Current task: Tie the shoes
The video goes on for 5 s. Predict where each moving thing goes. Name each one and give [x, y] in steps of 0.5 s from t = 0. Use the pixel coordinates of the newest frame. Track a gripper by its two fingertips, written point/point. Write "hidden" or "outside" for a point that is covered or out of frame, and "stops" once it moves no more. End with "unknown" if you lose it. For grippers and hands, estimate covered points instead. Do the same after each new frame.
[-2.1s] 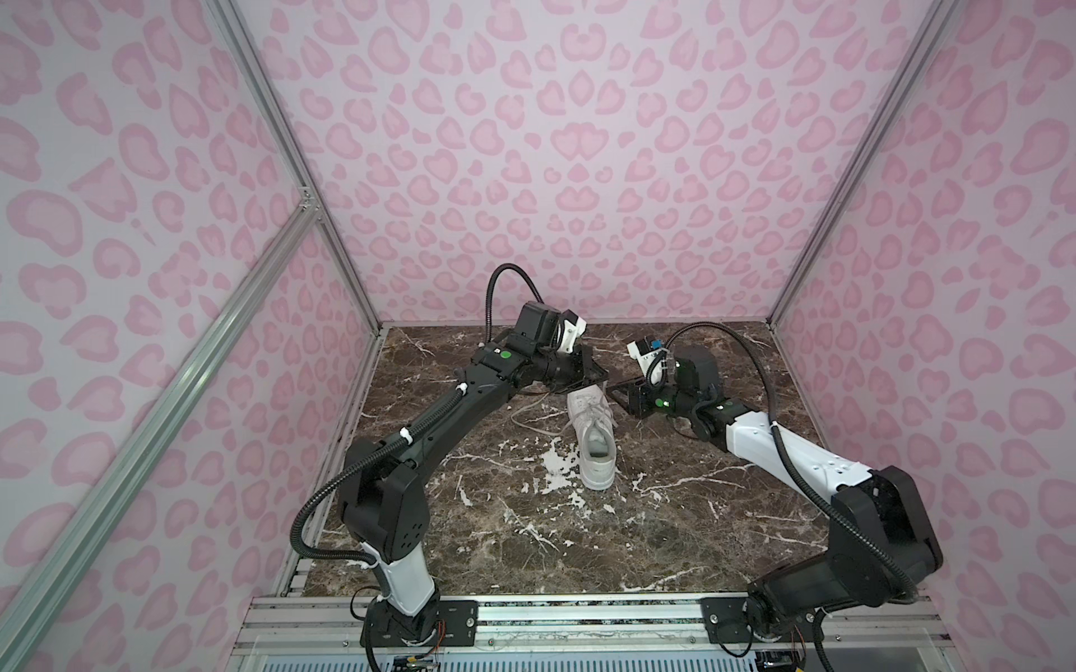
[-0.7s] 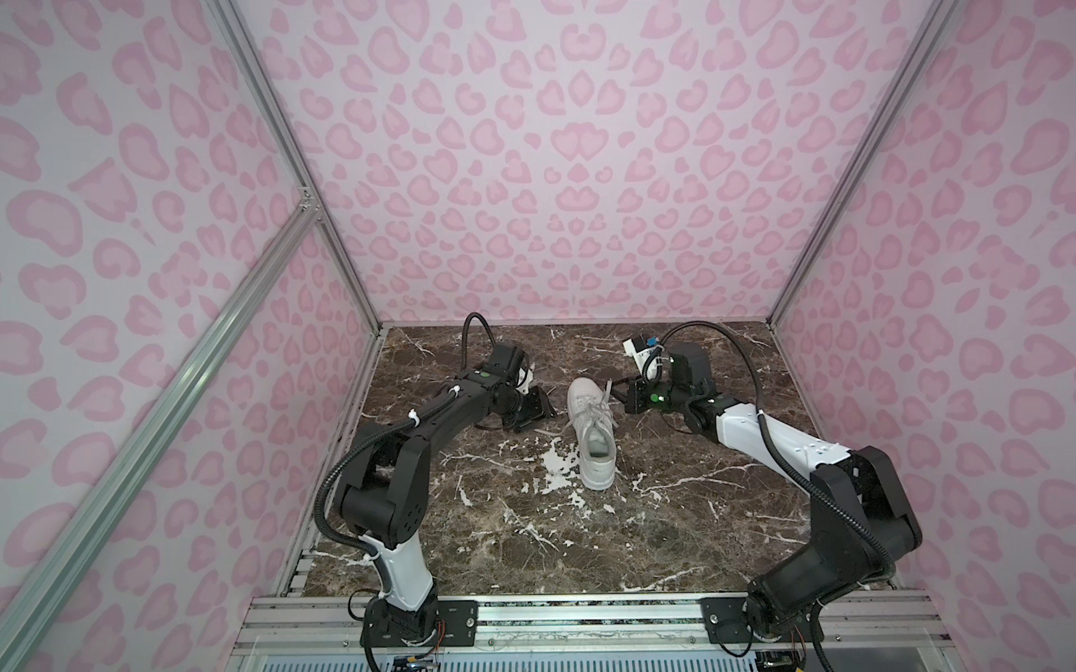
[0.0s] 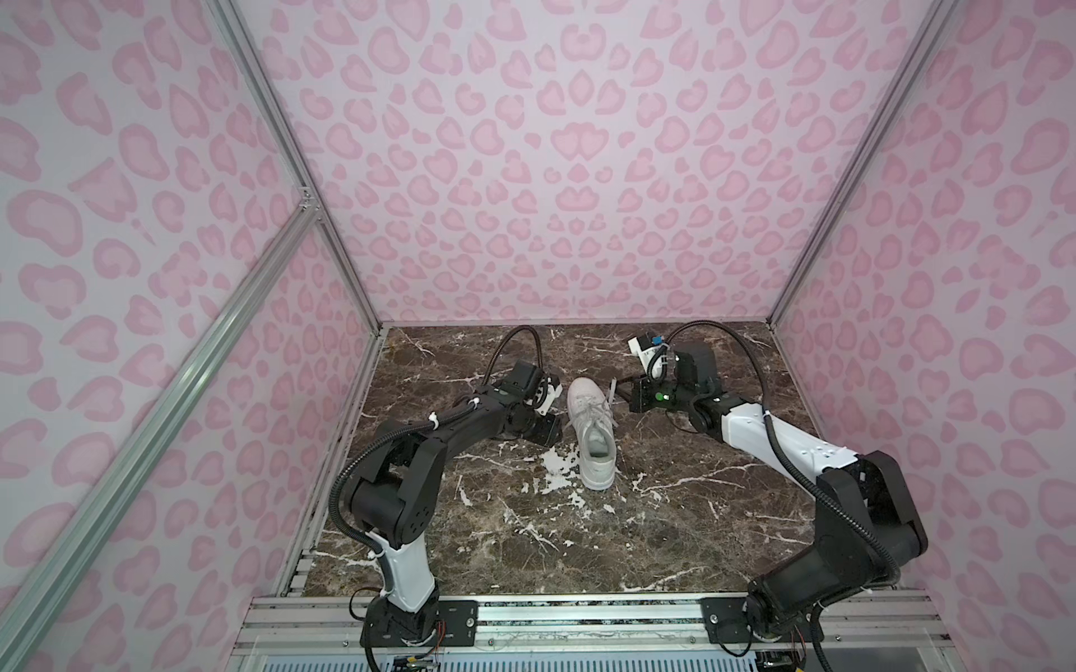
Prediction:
white shoelace: [597, 407] [597, 407] [598, 407] [607, 407] [632, 408] [643, 412] [638, 419] stops
robot's left gripper: [545, 430]/[562, 436] [559, 425]/[572, 431] [567, 425]/[567, 425] [555, 411]/[555, 411] [541, 412]/[541, 412] [544, 411]/[544, 411] [523, 410]/[523, 410] [525, 399]/[525, 399] stops
robot's right gripper: [611, 385]/[611, 385] [614, 388]/[614, 388] [614, 388]/[614, 388] [643, 380]/[643, 380] [716, 389]/[716, 389] [762, 405]/[762, 405] [766, 423]/[766, 423] [769, 430]/[769, 430] [772, 440]/[772, 440] stops

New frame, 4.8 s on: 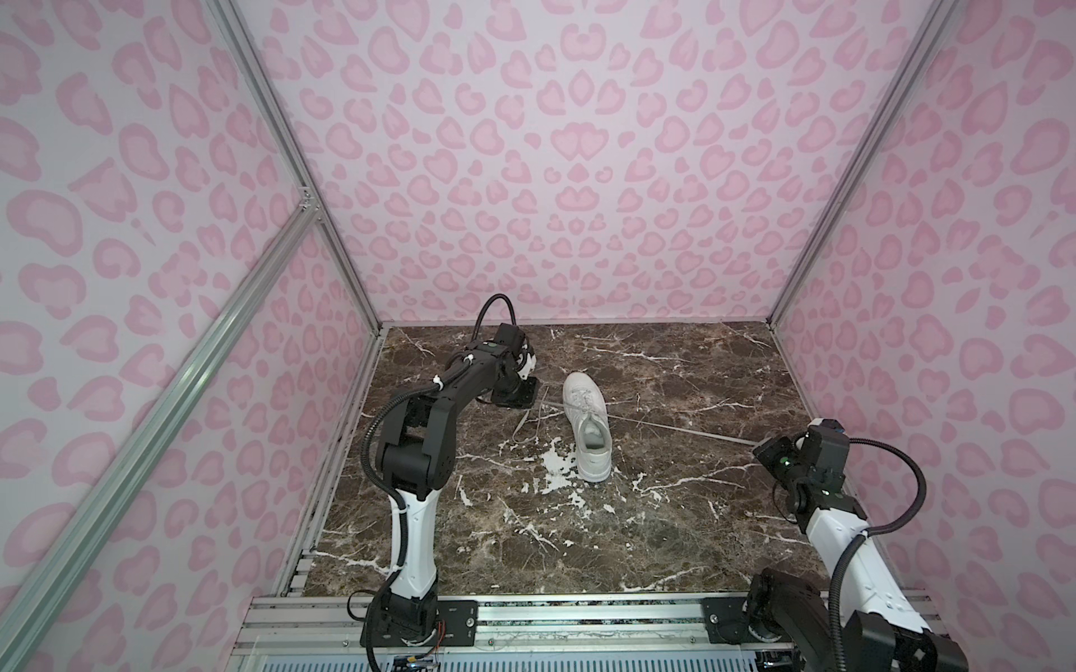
white shoelace: [630, 420] [629, 418] [620, 420] [604, 408] [588, 402] [576, 401] [568, 403] [566, 405] [568, 407] stops
robot's left gripper: [529, 403]/[529, 403] [531, 400]/[531, 400] [538, 408]/[538, 408] [538, 434]/[538, 434] [545, 443]/[545, 443] [544, 450]/[544, 450] [544, 453]/[544, 453] [543, 459]/[543, 459] [542, 460]/[542, 460] [561, 418]/[561, 418] [559, 413]/[559, 413]
robot's right gripper: [769, 445]/[769, 445] [758, 435]/[758, 435] [703, 395]/[703, 395] [642, 370]/[642, 370] [595, 359]/[595, 359] [559, 357]/[559, 357] [541, 360]/[541, 360] [536, 378]/[536, 378] [544, 372]/[560, 375] [593, 365]/[609, 366] [591, 376]/[605, 371]

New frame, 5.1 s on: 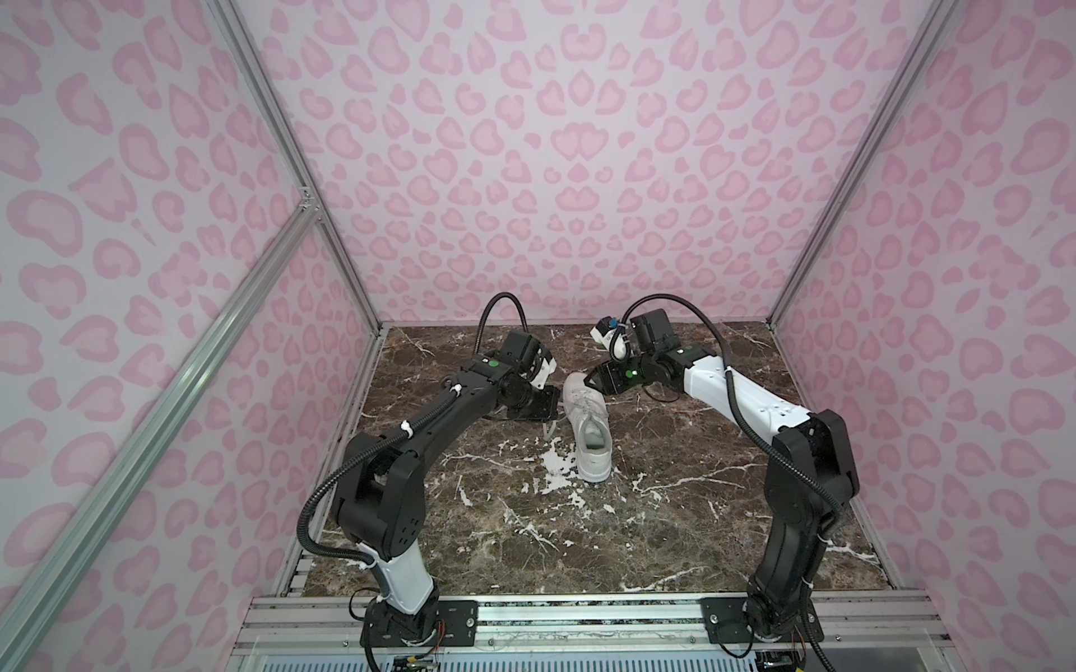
robot's left gripper: [557, 415]/[557, 415] [559, 409]/[559, 409] [560, 407]/[560, 407] [561, 406]/[561, 406] [558, 404]/[558, 404] [559, 404]/[559, 404] [568, 416]/[568, 416] [576, 417]/[580, 417] [560, 425]/[569, 424] [550, 429]/[551, 428] [555, 431]/[555, 431]
robot's right gripper: [585, 382]/[598, 375] [566, 402]/[579, 392] [562, 401]/[575, 391] [562, 400]/[577, 389] [568, 405]/[581, 394] [557, 400]/[570, 389] [572, 391]/[588, 384] [585, 381]/[602, 378] stops

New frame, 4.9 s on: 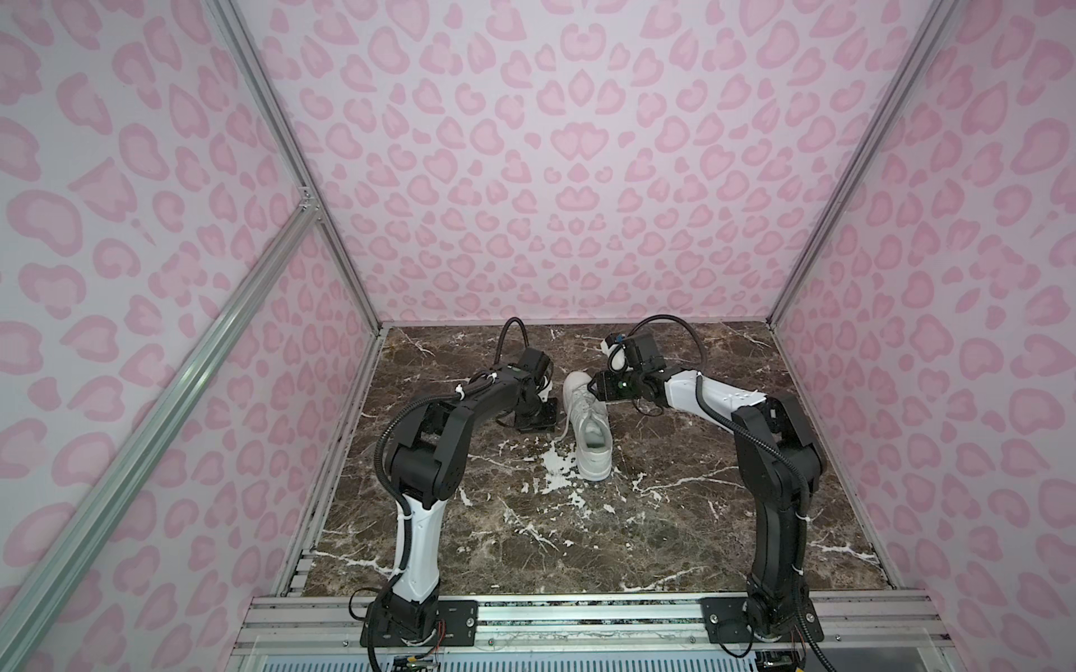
robot's left gripper: [555, 429]/[555, 429] [560, 443]/[560, 443] [554, 475]/[556, 475] [576, 469]/[577, 469] [555, 454]/[555, 454] [552, 472]/[552, 472] [549, 501]/[551, 501] [554, 484]/[556, 484] [541, 440]/[548, 439] [541, 436]/[550, 439] [548, 440]/[558, 444]

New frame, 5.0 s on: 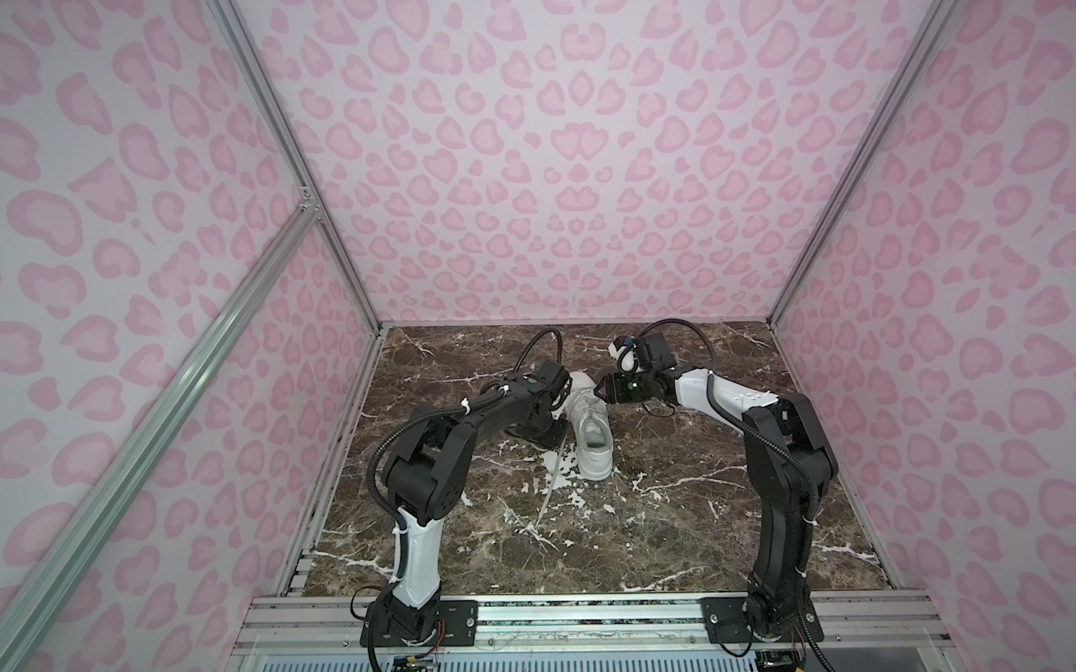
robot's left gripper: [548, 440]/[558, 444] [550, 444]/[550, 445] [543, 411]/[543, 411] [543, 363]/[543, 363] [545, 355]/[545, 355] [549, 355]/[549, 355] [551, 354]/[551, 354] [551, 353]/[551, 353] [547, 367]/[547, 367] [530, 385]/[542, 388] [527, 387]/[545, 391]
robot's right gripper: [596, 392]/[612, 391] [596, 392]/[612, 391] [599, 390]/[616, 390] [600, 392]/[618, 393] [599, 391]/[616, 391] [585, 373]/[589, 374] [573, 383]/[574, 383] [586, 395]/[586, 395] [597, 390]/[601, 389] [609, 393]/[613, 393] [618, 392]/[623, 392]

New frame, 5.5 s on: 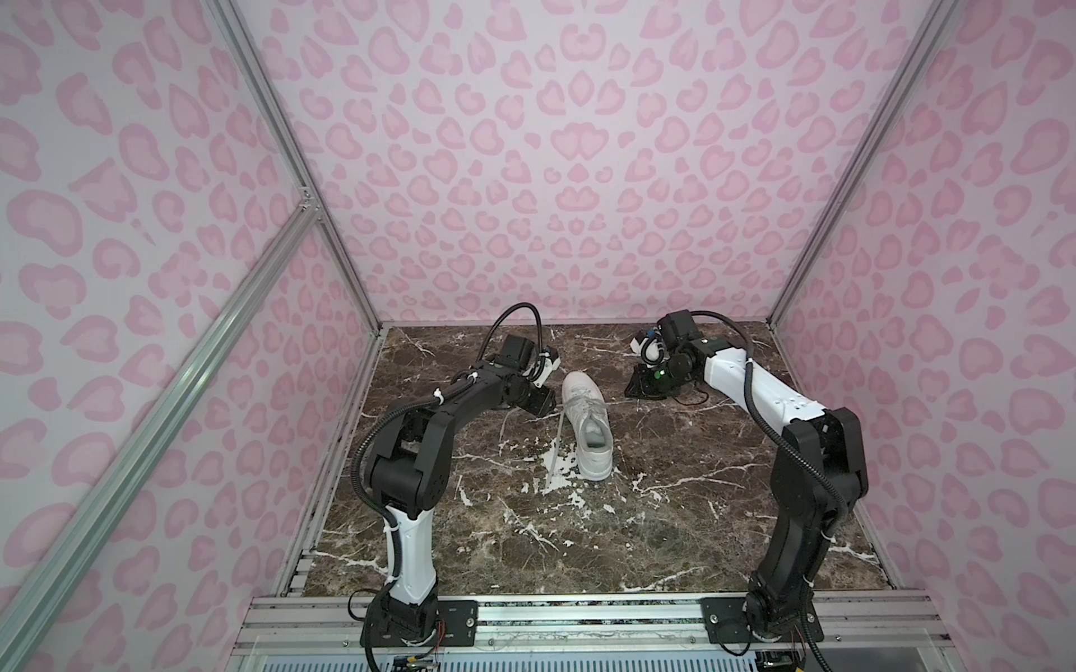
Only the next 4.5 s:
robot's left gripper: [541, 396]/[556, 404] [540, 400]/[548, 415] [551, 396]/[555, 411] [558, 398]/[560, 408] [560, 405]/[560, 405] [558, 395]/[558, 395] [569, 388]/[569, 388] stops
robot's right gripper: [625, 394]/[630, 395] [637, 396]/[641, 396] [651, 400]/[656, 400] [656, 399]/[661, 400] [658, 400]/[663, 401] [628, 413]/[631, 414] [612, 416]/[614, 418] [603, 416]/[605, 418] [597, 407]/[599, 409] [597, 405]/[598, 406]

